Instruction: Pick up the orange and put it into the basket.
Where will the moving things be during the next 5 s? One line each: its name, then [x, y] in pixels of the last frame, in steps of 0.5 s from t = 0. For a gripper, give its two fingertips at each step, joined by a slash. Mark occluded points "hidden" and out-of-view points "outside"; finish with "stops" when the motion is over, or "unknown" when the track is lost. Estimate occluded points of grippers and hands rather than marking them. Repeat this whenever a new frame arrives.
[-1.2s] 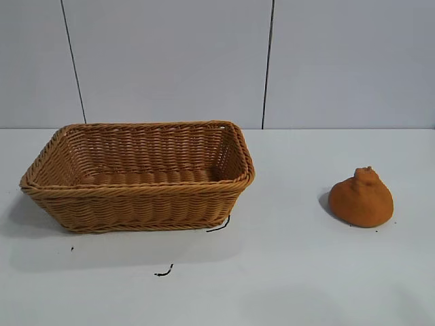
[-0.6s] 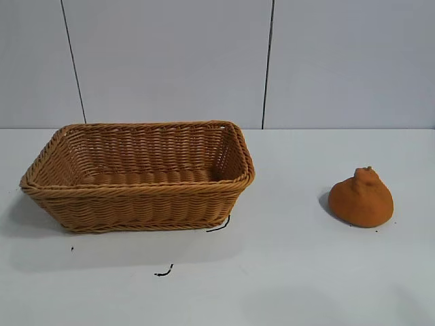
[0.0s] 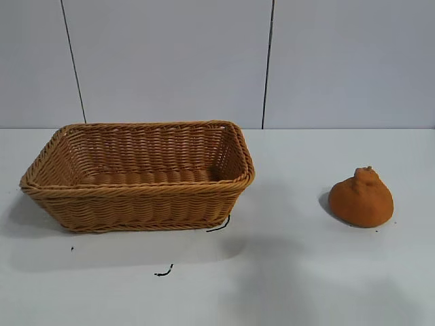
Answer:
orange with knobbed top: [361, 199] [361, 199] [361, 199] [362, 179] [364, 146] [337, 128] [258, 136] [179, 145] [150, 167] [153, 182] [153, 181]
black robot gripper: outside [389, 141]/[434, 147] [367, 169]/[421, 176] [355, 171]/[404, 175] [362, 140]/[392, 137] [338, 124]/[356, 116] [258, 133]/[275, 123] [179, 142]/[195, 131] [131, 148]/[170, 137] [154, 115]/[213, 109] [233, 101]/[280, 99]

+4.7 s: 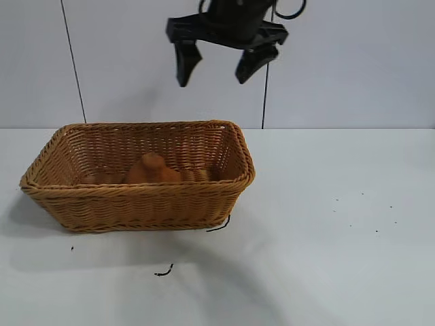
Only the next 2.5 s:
black robot gripper: [183, 86]/[241, 83] [272, 112]/[310, 111] [361, 138]/[380, 140] [432, 159]/[434, 163] outside outside

